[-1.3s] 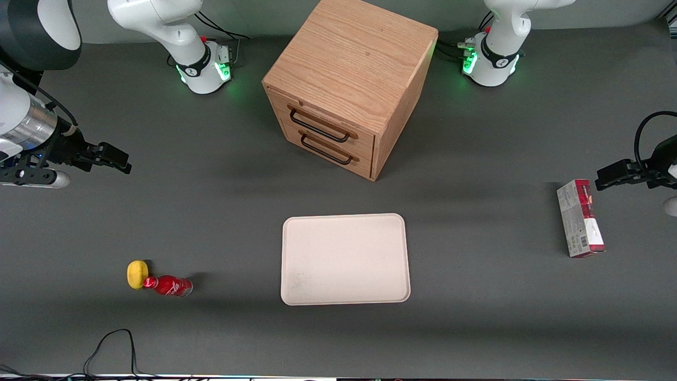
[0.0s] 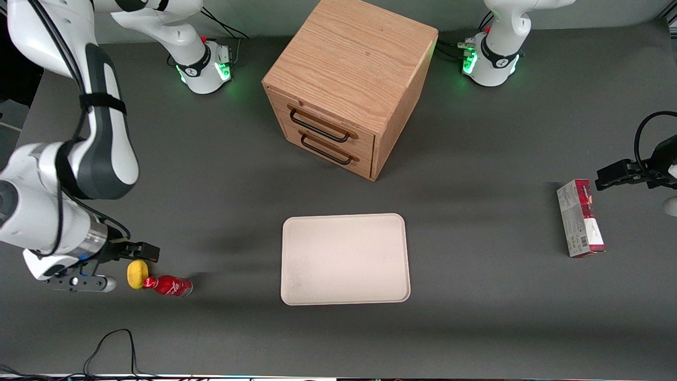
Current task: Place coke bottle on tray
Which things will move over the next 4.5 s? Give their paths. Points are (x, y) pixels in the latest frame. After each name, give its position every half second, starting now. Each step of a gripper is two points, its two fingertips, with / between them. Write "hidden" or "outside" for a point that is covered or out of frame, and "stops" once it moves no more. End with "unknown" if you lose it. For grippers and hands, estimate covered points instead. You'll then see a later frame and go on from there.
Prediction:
red coke bottle: (170, 286) (170, 286) (170, 286) (170, 286) (160, 275) (186, 270) (238, 274) (286, 279) (290, 286) (290, 287)
gripper: (120, 256)/(156, 258) (133, 274)/(167, 273) (141, 282)/(172, 281) (153, 285)/(164, 285) (131, 280)/(144, 278) (163, 256)/(176, 255) (250, 259)/(262, 259) (271, 276)/(283, 275) (277, 282)/(291, 281) (253, 279)/(288, 277)

